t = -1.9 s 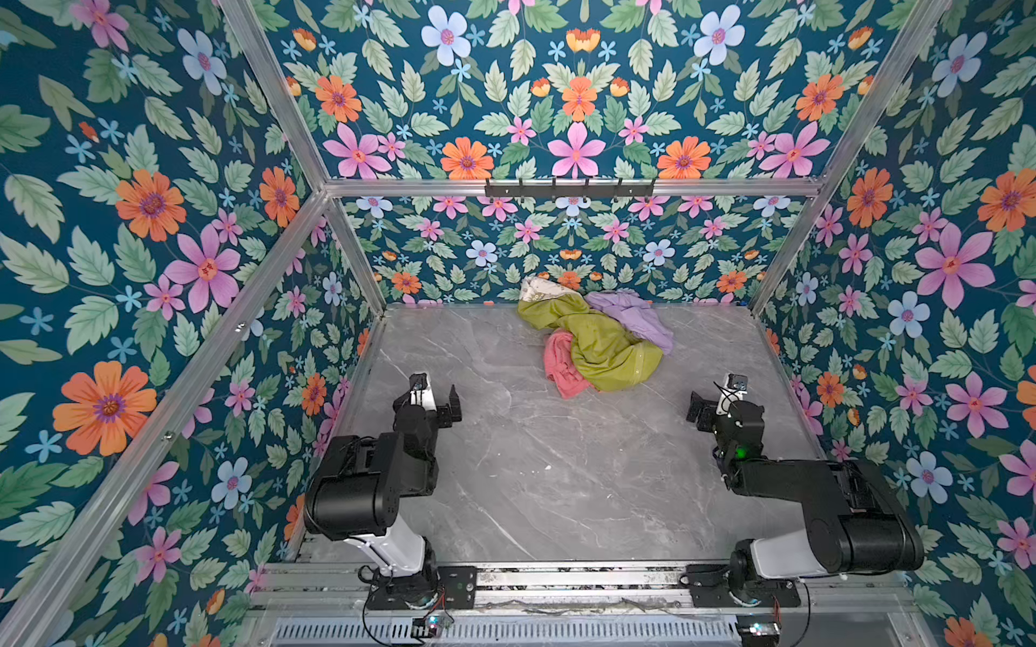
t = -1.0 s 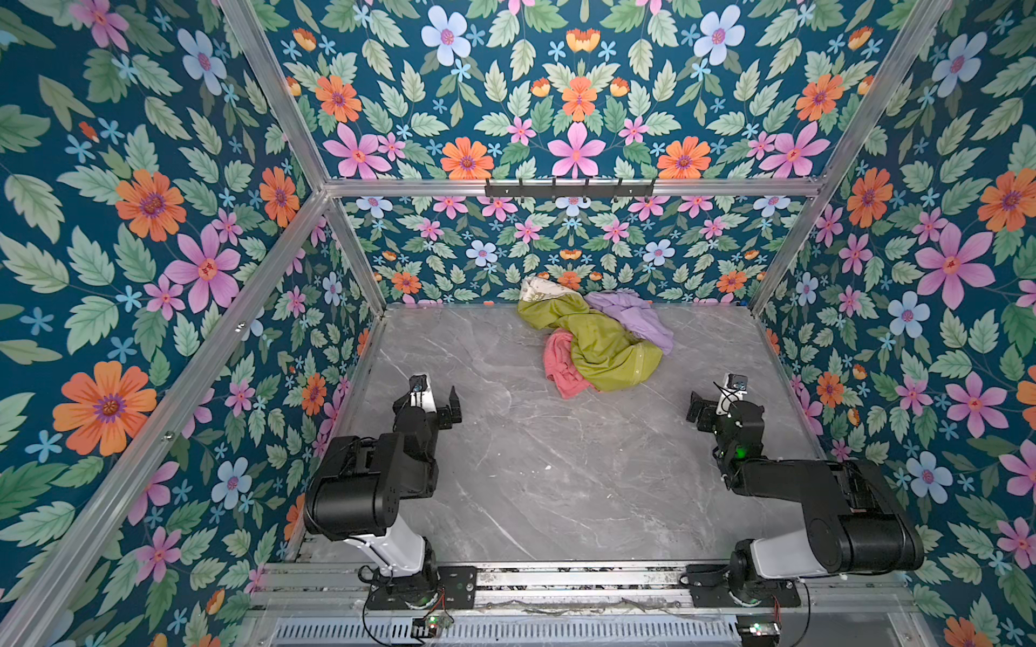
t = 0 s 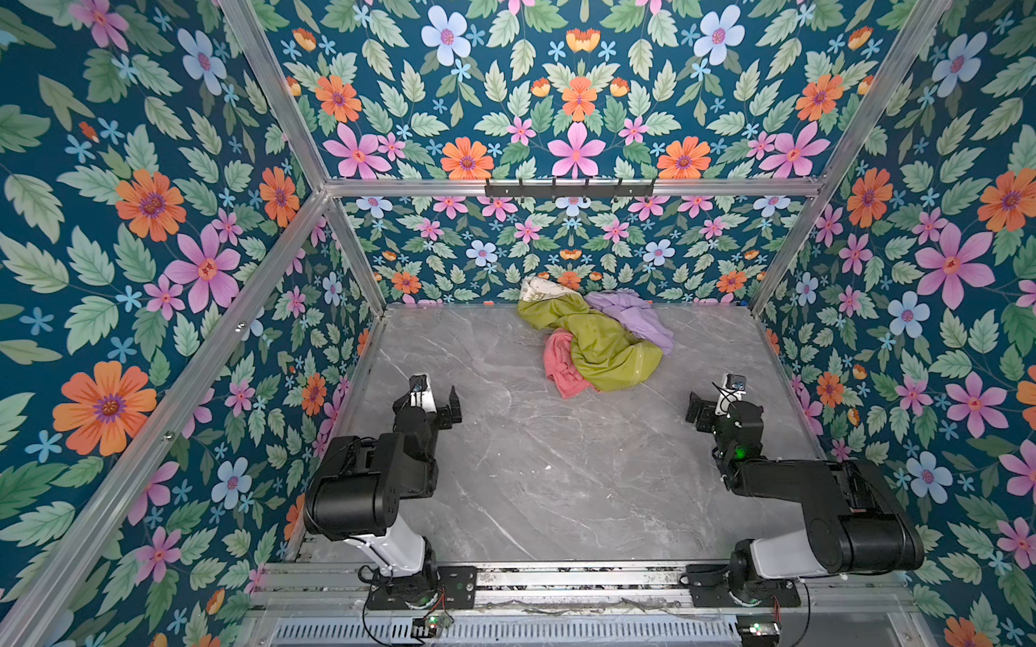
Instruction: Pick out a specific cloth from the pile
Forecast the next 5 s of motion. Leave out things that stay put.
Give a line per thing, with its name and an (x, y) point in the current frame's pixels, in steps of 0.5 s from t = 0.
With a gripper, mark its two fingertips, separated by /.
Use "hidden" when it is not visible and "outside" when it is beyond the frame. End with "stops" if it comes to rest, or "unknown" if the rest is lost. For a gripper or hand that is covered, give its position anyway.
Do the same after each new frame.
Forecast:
robot's left gripper: (412, 392)/(451, 389) (414, 391)/(453, 388) (399, 378)/(441, 368) (422, 366)/(463, 357) (493, 358)/(525, 357) (535, 360)/(553, 358) (543, 366)/(553, 363) (548, 367)/(554, 364) (551, 365)/(552, 365) (552, 351)/(553, 351) (556, 339)/(556, 339)
robot's right gripper: (693, 395)/(732, 400) (692, 394)/(732, 399) (695, 379)/(737, 386) (693, 372)/(734, 384) (667, 390)/(702, 399) (651, 386)/(685, 392) (640, 392)/(673, 393) (630, 392)/(663, 391) stops

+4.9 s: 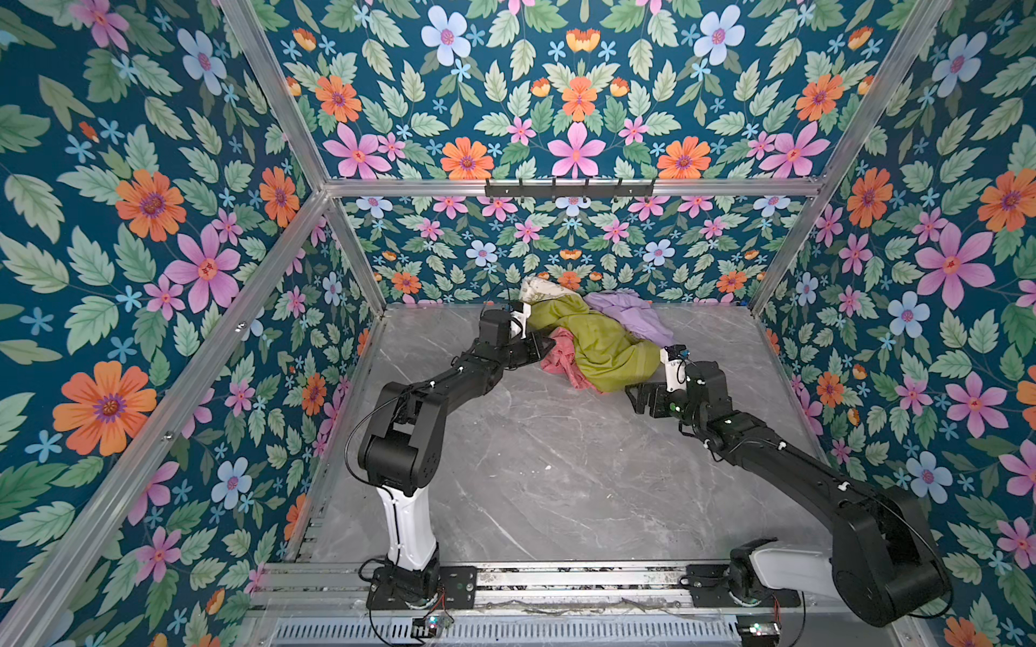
pink cloth: (565, 359) (562, 364) (560, 364) (553, 368) (548, 373) (545, 374) stops
robot's left gripper: (555, 343)/(555, 342) (559, 329)/(559, 329) (559, 323)/(560, 323) (560, 314)/(560, 314) (559, 309)/(560, 309) (557, 300)/(558, 300) (555, 305)/(556, 305) (554, 311)/(555, 311) (553, 312)/(554, 312) (552, 311)/(553, 311) (547, 304)/(547, 304)
robot's right gripper: (626, 388)/(659, 387) (623, 386)/(656, 384) (622, 386)/(655, 384) (622, 386)/(655, 384) (623, 386)/(657, 384) (624, 389)/(658, 386) (586, 414)/(614, 404) (539, 434)/(557, 421) (542, 438)/(556, 427) (552, 428)/(554, 427) (559, 400)/(560, 399)

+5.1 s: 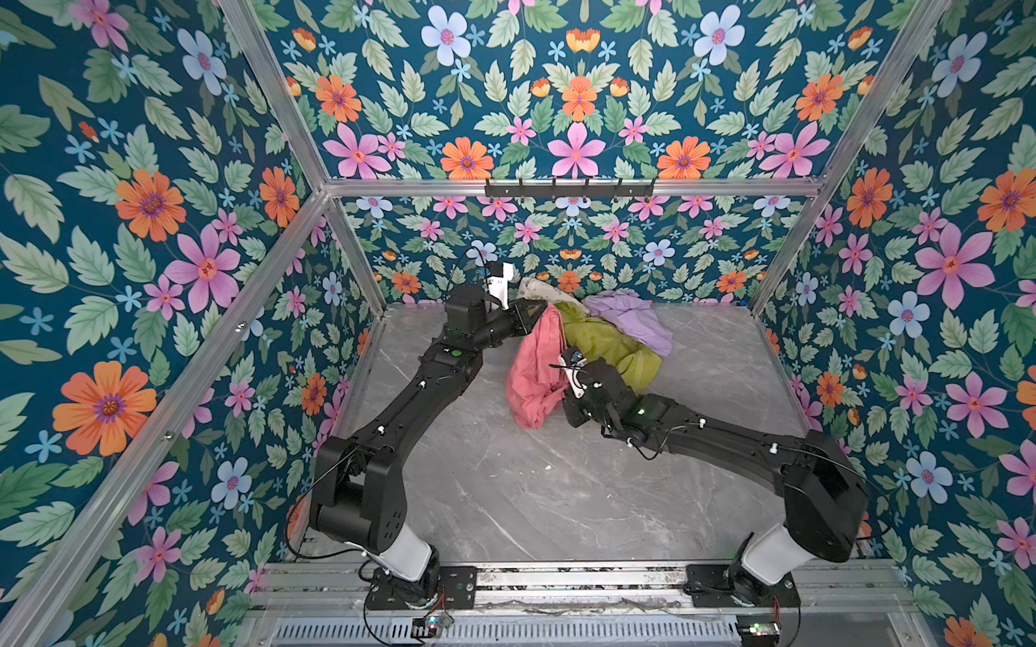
pink cloth: (539, 372) (542, 376) (544, 375) (548, 374) (553, 371) (563, 368) (578, 374) (589, 384) (595, 397) (592, 423) (581, 460)
robot's left gripper: (546, 304)/(547, 303) (544, 302)/(544, 302) (541, 291)/(541, 291) (538, 285)/(539, 285) (533, 284)/(533, 284) (536, 275)/(537, 276) (533, 276)/(534, 276) (539, 278)/(540, 278) (535, 305)/(536, 305) (529, 361)/(530, 361) (532, 418)/(533, 417)
robot's right gripper: (565, 391)/(567, 391) (571, 370)/(572, 369) (570, 350)/(571, 349) (573, 335)/(575, 334) (585, 324)/(587, 323) (609, 309)/(611, 308) (634, 298)/(636, 297) (658, 295)/(660, 295) (671, 315)/(673, 314) (655, 373)/(657, 373) (644, 418)/(646, 418)

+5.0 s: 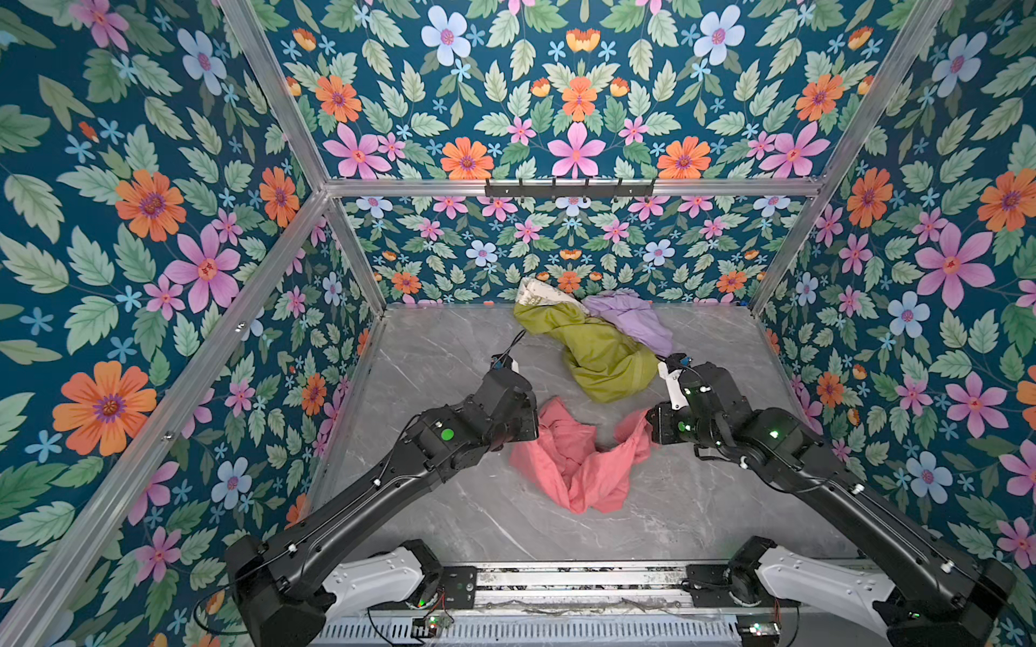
pink cloth: (581, 459) (579, 465) (578, 469) (578, 468) (583, 484) (586, 497) stops
robot's left gripper: (531, 416)/(532, 416) (542, 438)/(543, 438) (548, 446)/(565, 448) (541, 433)/(555, 432) (546, 466)/(558, 466) (538, 486)/(551, 485) (524, 465)/(557, 465) (470, 421)/(504, 421) (410, 404)/(440, 399) (405, 396)/(445, 389) (407, 394)/(447, 388)
robot's right gripper: (646, 416)/(648, 416) (625, 442)/(626, 442) (599, 445)/(602, 445) (577, 442)/(590, 441) (579, 460)/(591, 458) (584, 470)/(596, 468) (584, 450)/(601, 446) (644, 421)/(686, 414) (699, 413)/(742, 417) (692, 403)/(732, 408) (700, 392)/(741, 401)

